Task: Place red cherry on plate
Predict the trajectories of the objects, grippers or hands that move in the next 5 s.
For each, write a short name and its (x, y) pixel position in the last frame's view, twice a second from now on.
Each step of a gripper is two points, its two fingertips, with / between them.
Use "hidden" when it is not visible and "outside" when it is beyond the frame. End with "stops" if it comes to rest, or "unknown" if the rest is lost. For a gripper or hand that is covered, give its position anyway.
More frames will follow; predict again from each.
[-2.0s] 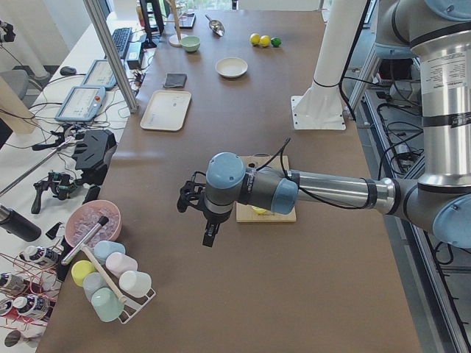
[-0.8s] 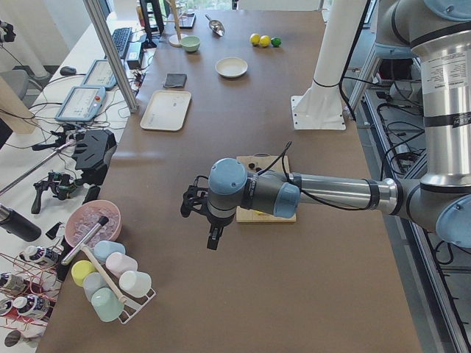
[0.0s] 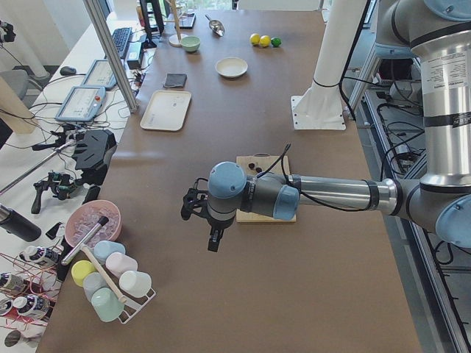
robot's left gripper: (214, 246)/(221, 220) (215, 246)/(222, 220) (213, 245)/(221, 219) (214, 245)/(221, 220) (214, 242)/(222, 217) (214, 240)/(222, 216) (214, 240)/(222, 216) (214, 239)/(221, 215) (214, 238)/(221, 214) (214, 238)/(221, 214) (215, 233)/(220, 209)
robot's right gripper: (235, 7)/(234, 1) (235, 7)/(234, 1) (235, 8)/(233, 2) (235, 9)/(233, 3) (233, 17)/(231, 12) (232, 34)/(232, 29) (229, 49)/(229, 44) (229, 57)/(229, 51) (231, 60)/(230, 55) (232, 61)/(231, 59) (231, 61)/(231, 60)

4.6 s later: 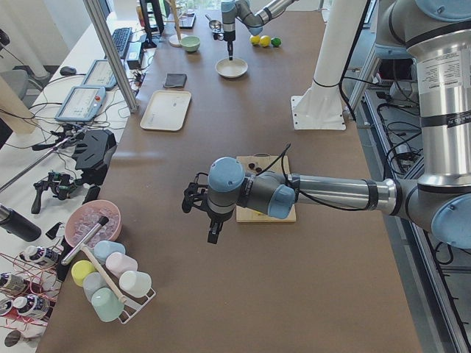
cream round plate: (231, 67) (230, 76) (229, 86) (232, 94) (238, 101) (241, 102) (244, 104) (246, 105) (247, 107) stops
dark red cherry: (252, 166) (252, 166) (252, 166) (252, 166) (252, 166) (251, 166) (251, 166) (251, 156) (250, 136) (250, 116) hidden
dark red cherry: (258, 170) (258, 170) (258, 170) (258, 170) (258, 170) (258, 170) (257, 170) (257, 160) (256, 140) (256, 120) (256, 110)
robot's left gripper: (214, 238)/(221, 214) (217, 226)/(220, 202) (230, 193)/(232, 172) (241, 177)/(244, 160) (245, 171)/(249, 156) (248, 171)/(251, 160) (250, 169)/(252, 164) (250, 162)/(251, 160) (244, 127)/(244, 125) (248, 109)/(248, 107) (249, 108)/(249, 106)
robot's right gripper: (232, 61)/(232, 59) (229, 62)/(229, 62) (228, 74)/(228, 73) (237, 87)/(237, 87) (243, 93)/(243, 93) (247, 95)/(247, 94) (248, 95)/(248, 94) (250, 98)/(250, 97) (246, 87)/(247, 84) (234, 63)/(235, 59) (233, 52)/(233, 48)

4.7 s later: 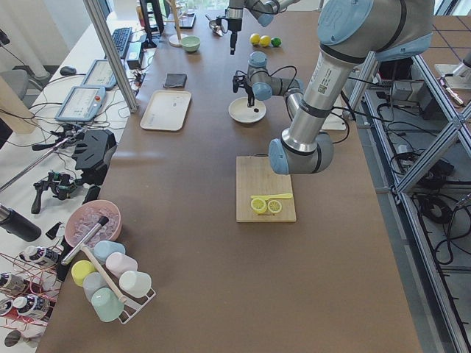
robot's left gripper: (250, 108)/(250, 106) (248, 107)/(248, 105) (240, 112)/(241, 98) (220, 135)/(225, 121) (210, 173)/(220, 156) (217, 214)/(227, 194) (220, 233)/(230, 211) stops
robot's right gripper: (233, 56)/(234, 51) (234, 49)/(234, 45) (232, 44)/(232, 39) (230, 39)/(229, 33) (228, 32)/(226, 26) (229, 26)/(227, 20) (229, 20)/(227, 14) (231, 18)/(229, 13) stops

